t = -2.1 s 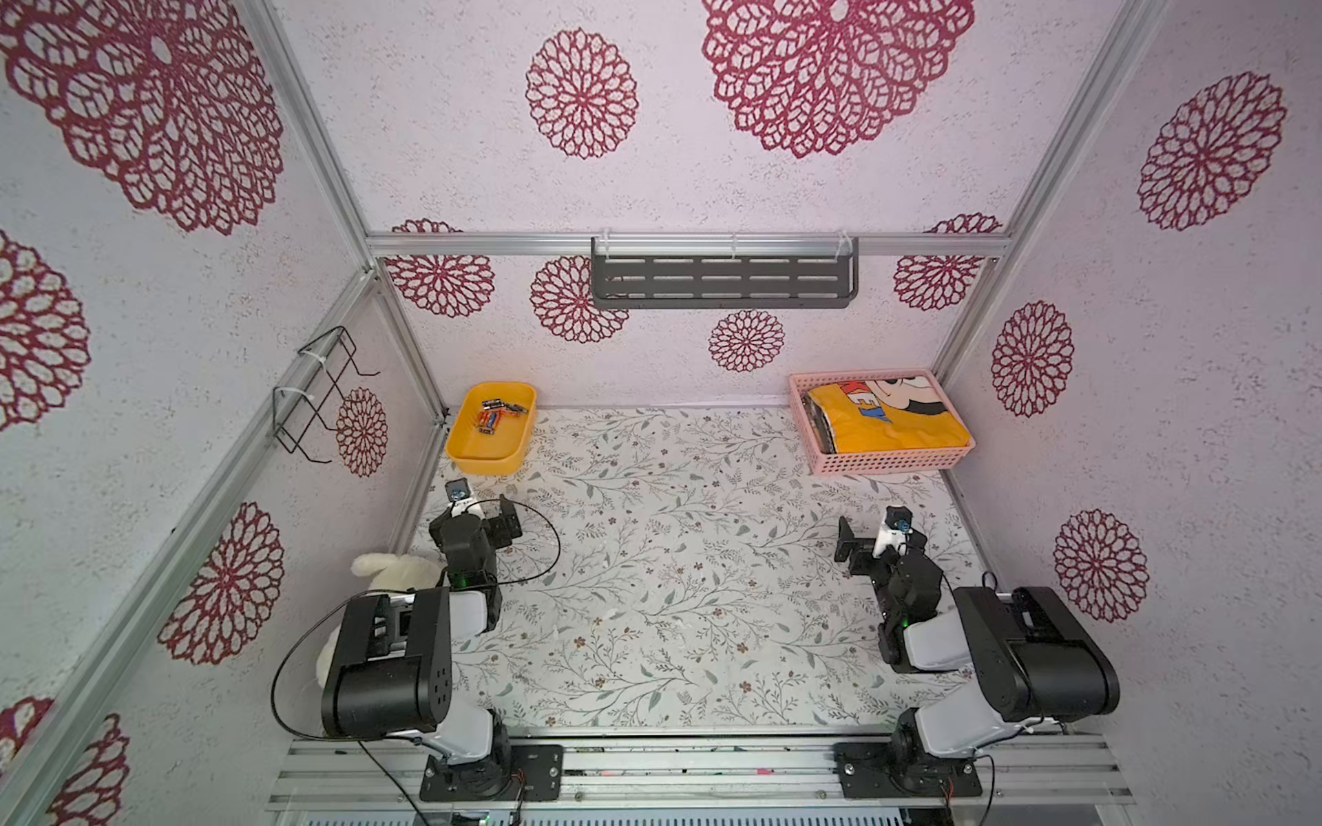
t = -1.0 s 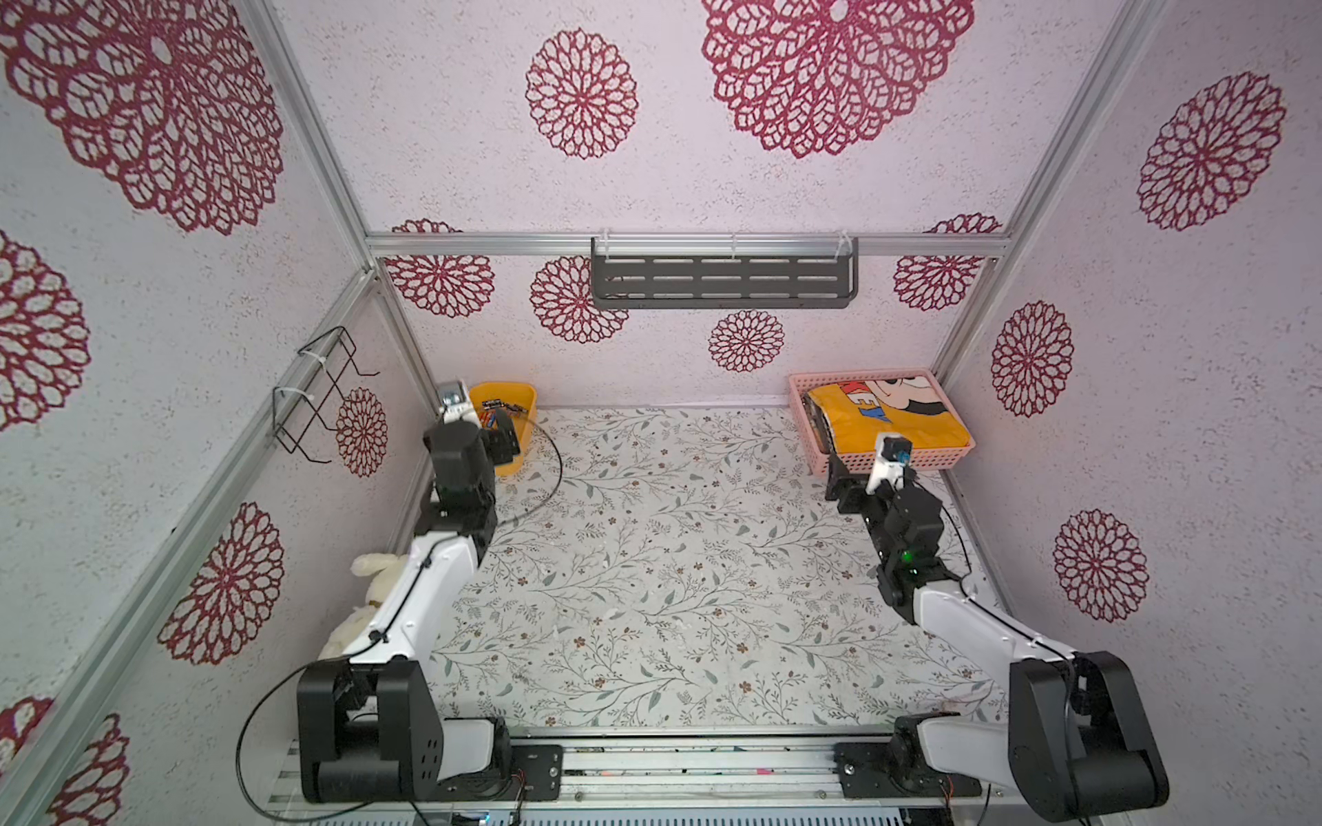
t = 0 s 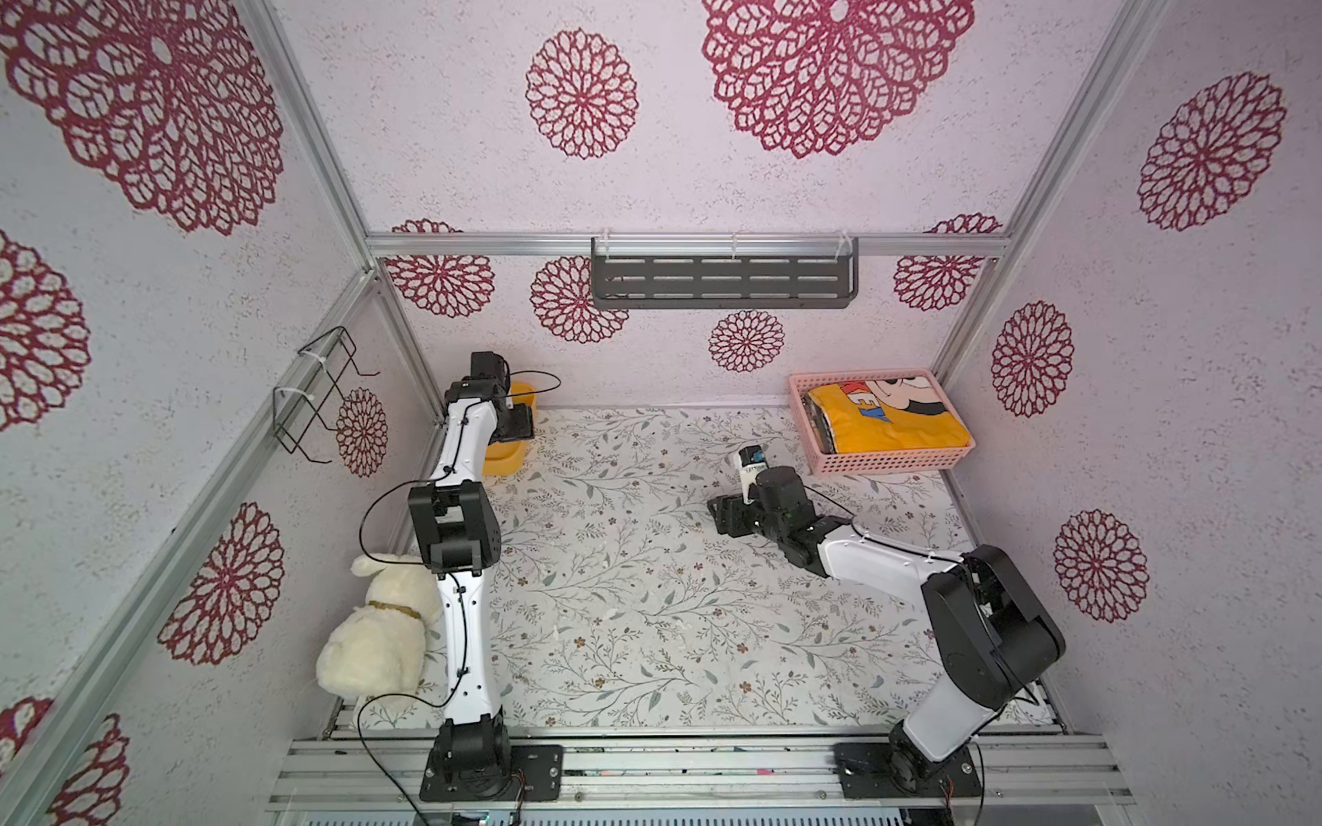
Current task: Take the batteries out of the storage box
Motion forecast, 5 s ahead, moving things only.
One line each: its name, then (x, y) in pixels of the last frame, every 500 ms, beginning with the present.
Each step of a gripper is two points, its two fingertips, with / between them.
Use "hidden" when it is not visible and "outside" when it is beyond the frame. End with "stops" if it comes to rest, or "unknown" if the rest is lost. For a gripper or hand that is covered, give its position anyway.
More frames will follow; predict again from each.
yellow storage box: (494, 427) (494, 430) (496, 432) (528, 446) (622, 484) (666, 511) (675, 519) stops
robot's left gripper: (502, 437)/(531, 432) (520, 444)/(534, 442) (529, 444)/(530, 444) (551, 446)/(553, 445) (664, 484)/(665, 484) (708, 538)/(709, 538) (719, 548)/(725, 548) (724, 525)/(743, 523) (567, 495)/(587, 485) (555, 519)/(596, 514) (558, 530)/(599, 522)
robot's right gripper: (709, 504)/(741, 499) (708, 509)/(740, 503) (708, 509)/(742, 503) (716, 506)/(753, 502) (754, 517)/(798, 516) (783, 514)/(831, 518) (812, 509)/(863, 519) (798, 506)/(847, 512) (695, 476)/(716, 468) (663, 490)/(676, 482) (666, 500)/(678, 492)

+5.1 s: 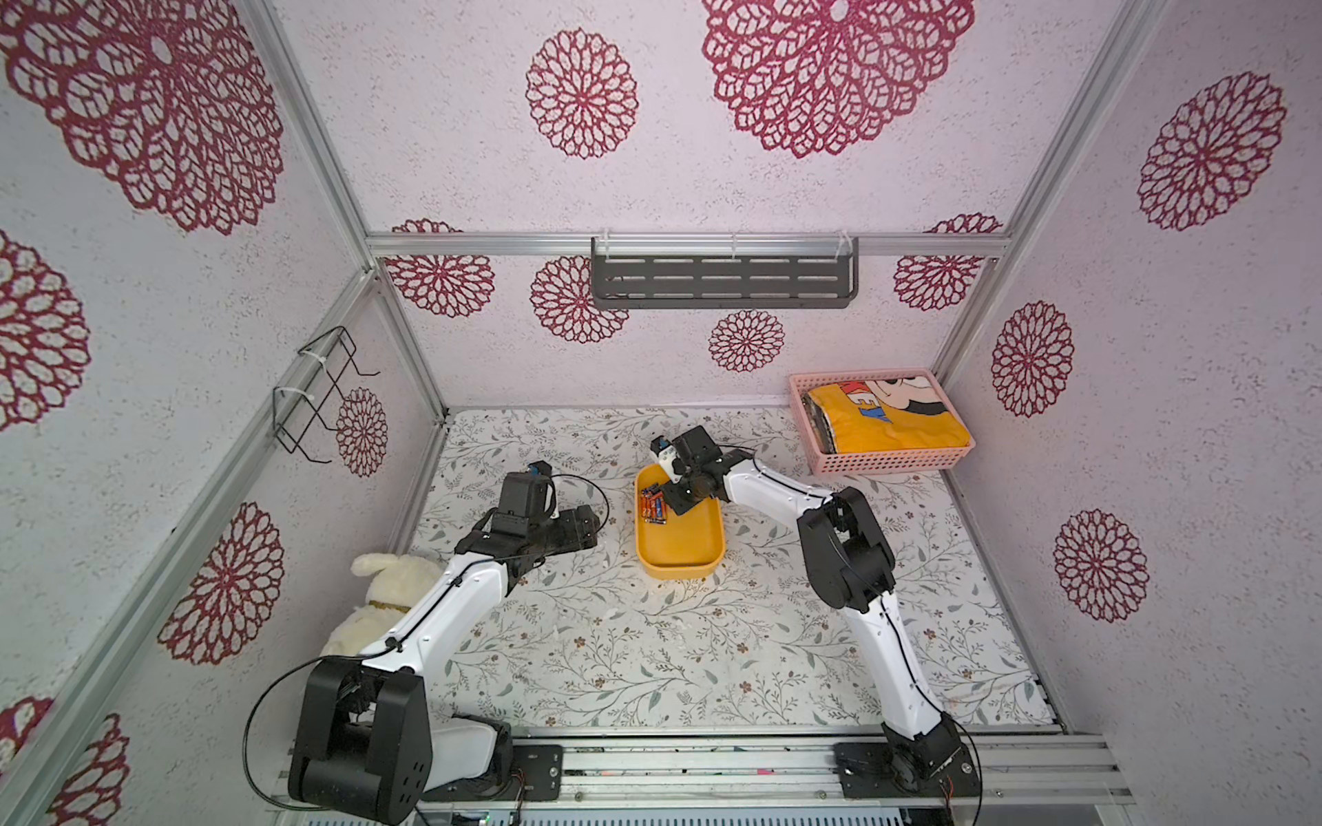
robot's left gripper: (559, 531)/(599, 523) (562, 527)/(601, 517) (563, 524)/(602, 512) (565, 520)/(604, 508) (575, 520)/(616, 509) (576, 521)/(617, 511) (575, 522)/(616, 513) (572, 523)/(614, 514) (573, 523)/(614, 514) (580, 520)/(622, 512) (625, 484)/(651, 478)
robot's right gripper: (666, 499)/(677, 492) (667, 498)/(675, 493) (676, 498)/(679, 497) (674, 490)/(691, 487) (678, 505)/(698, 500) (677, 507)/(701, 501) (685, 509)/(709, 506) (685, 511)/(708, 511) (690, 500)/(703, 501) (691, 497)/(696, 498) (745, 476)/(751, 477)

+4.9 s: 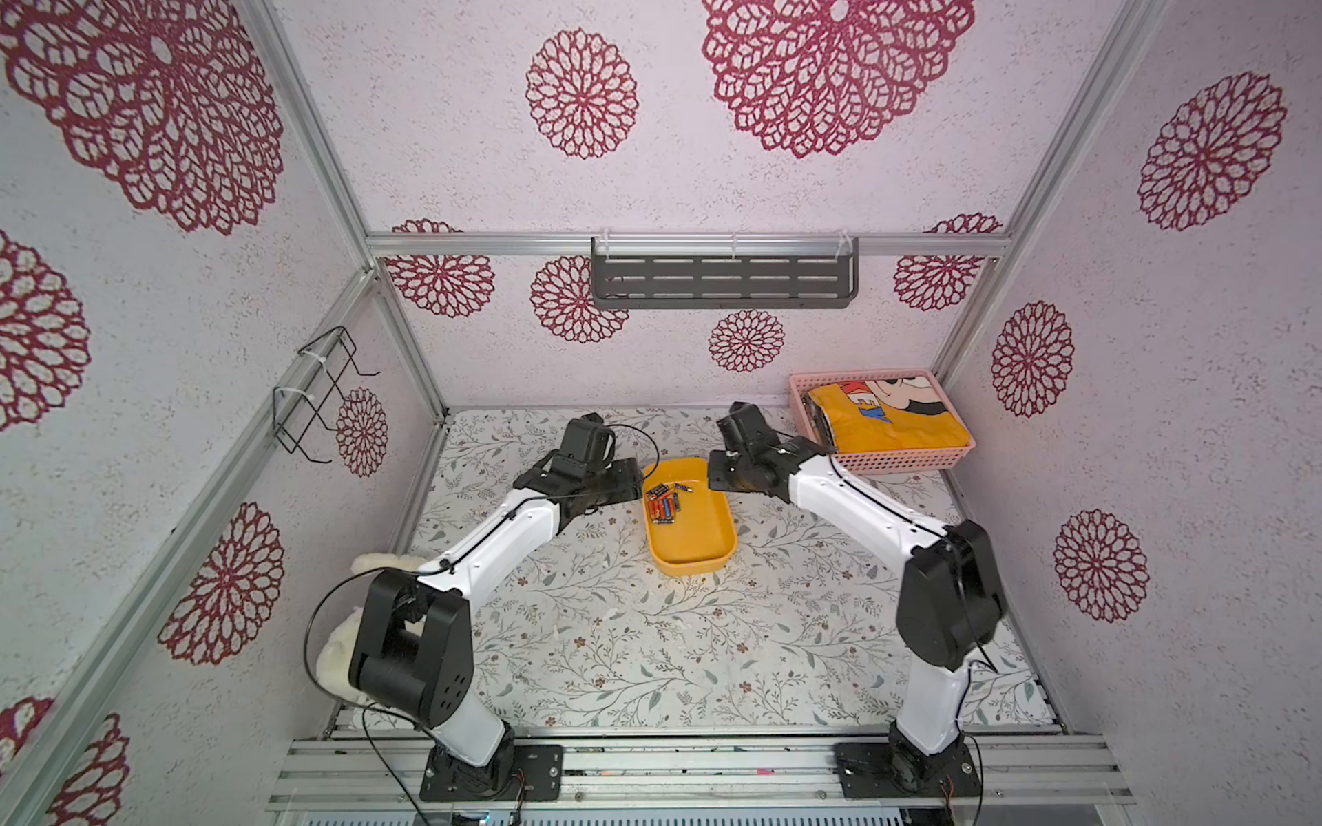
robot's left gripper: (612, 485)/(642, 479) (635, 501)/(655, 497) (645, 519)/(654, 518) (641, 522)/(645, 522) (642, 529)/(648, 528) (648, 534)/(654, 532) (641, 537)/(658, 532) (606, 493)/(631, 486) (590, 520)/(615, 513) stops
robot's right gripper: (719, 473)/(726, 474) (778, 533)/(784, 533) (762, 533)/(768, 533) (753, 529)/(758, 529) (753, 528)/(761, 528) (750, 528)/(765, 529) (742, 506)/(761, 505) (677, 473)/(693, 471) (675, 498)/(688, 497) stops

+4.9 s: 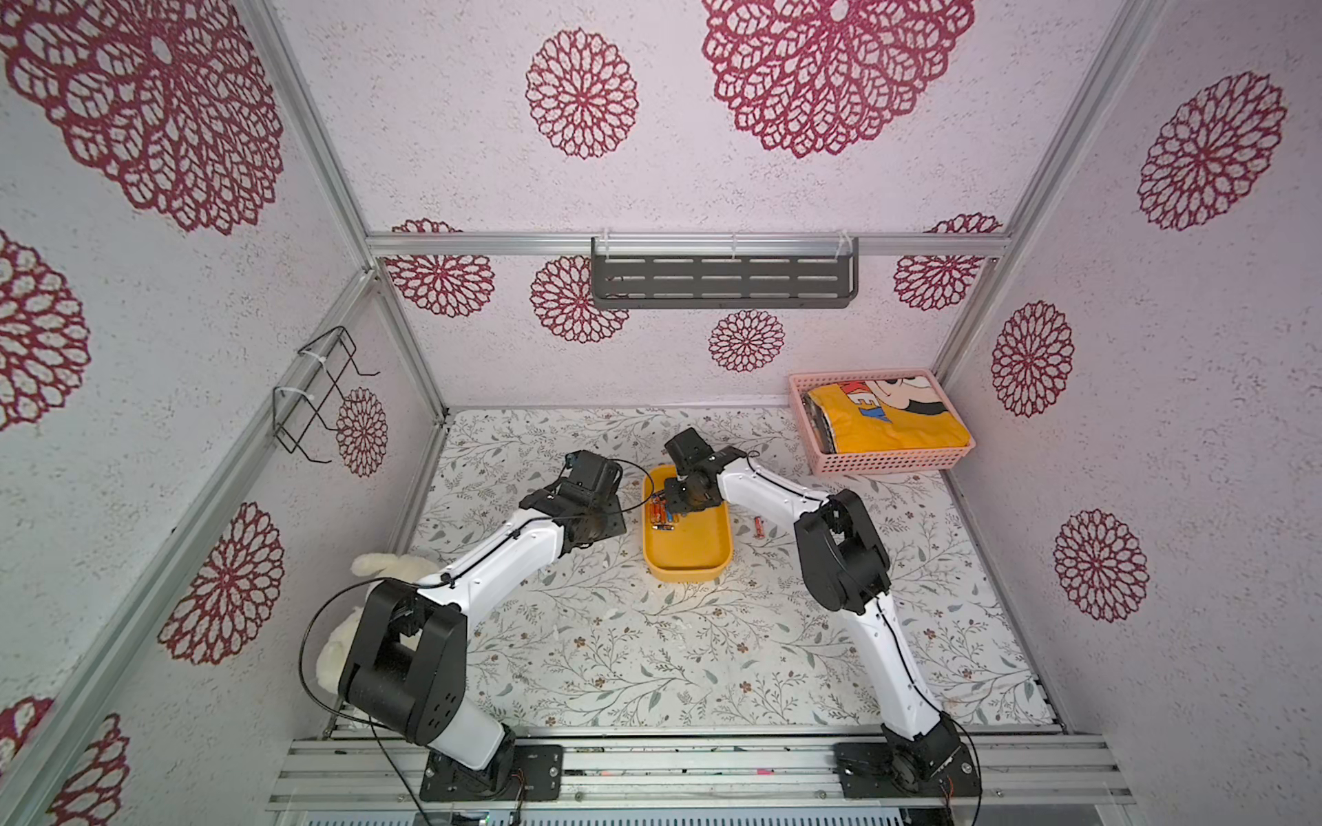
robot's left gripper: (590, 525)/(615, 518) (601, 501)/(628, 495) (645, 487)/(672, 485) (650, 498)/(676, 496) (652, 495)/(676, 493) (675, 490)/(694, 488) (673, 508)/(690, 507) (673, 515)/(688, 513) (678, 512)/(687, 511) (679, 509)/(681, 509) (627, 474)/(630, 474)
robot's right gripper: (679, 502)/(682, 501) (686, 478)/(689, 478) (784, 510)/(787, 511) (781, 523)/(785, 524) (776, 520)/(790, 522) (782, 487)/(801, 489) (784, 501)/(805, 504) (783, 501)/(804, 503) (779, 502)/(800, 505) (776, 506)/(798, 508) (763, 507)/(786, 508)

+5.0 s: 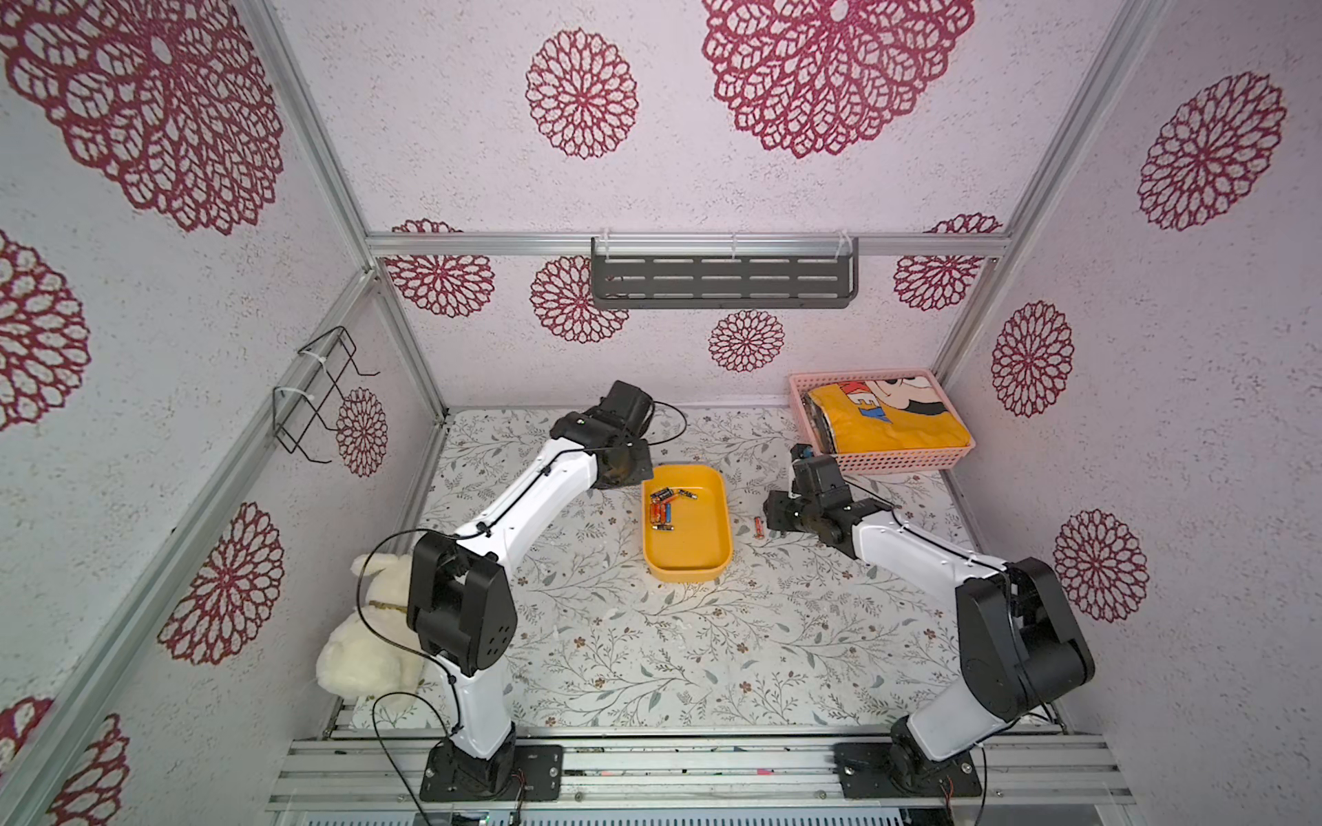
blue battery: (669, 510) (669, 510) (669, 510) (669, 510) (669, 510) (669, 510) (670, 511) (673, 514) (678, 512) (624, 479) (598, 519)
robot's left gripper: (627, 474)/(630, 474) (613, 520)/(616, 520) (614, 519)/(622, 518) (610, 512)/(627, 510) (671, 461)/(690, 460) (665, 503)/(683, 502) (667, 509)/(683, 508) (674, 509)/(677, 508) (676, 504)/(679, 504) (622, 469)/(625, 468) (591, 521)/(594, 521)
robot's right gripper: (763, 507)/(786, 508) (705, 523)/(735, 513) (703, 515)/(734, 504) (713, 507)/(747, 496) (730, 515)/(761, 509) (733, 512)/(764, 506) stops

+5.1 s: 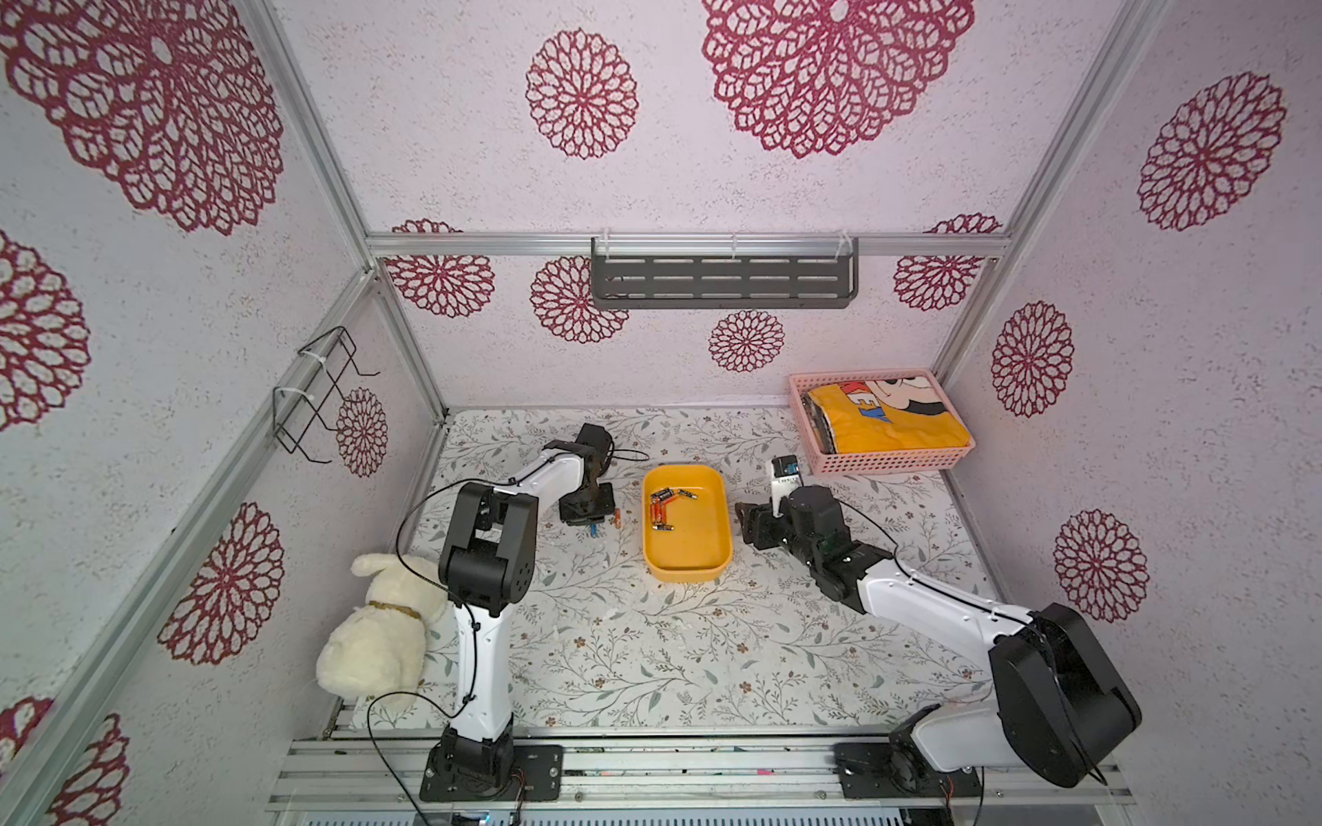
black battery: (663, 527) (663, 527) (663, 527) hidden hidden hidden hidden (677, 552) stops
robot's left gripper: (592, 522)/(595, 521) (586, 519)/(600, 517) (571, 482)/(595, 476) (574, 520)/(599, 513) (576, 519)/(601, 512) (577, 513)/(602, 506) (580, 497)/(606, 490) (591, 501)/(617, 496) stops
robot's right gripper: (737, 507)/(770, 501) (720, 508)/(749, 500) (674, 509)/(688, 499) (657, 529)/(667, 515) (656, 528)/(661, 520) (659, 524)/(661, 521) (672, 488)/(673, 488) (670, 506)/(684, 503) stops

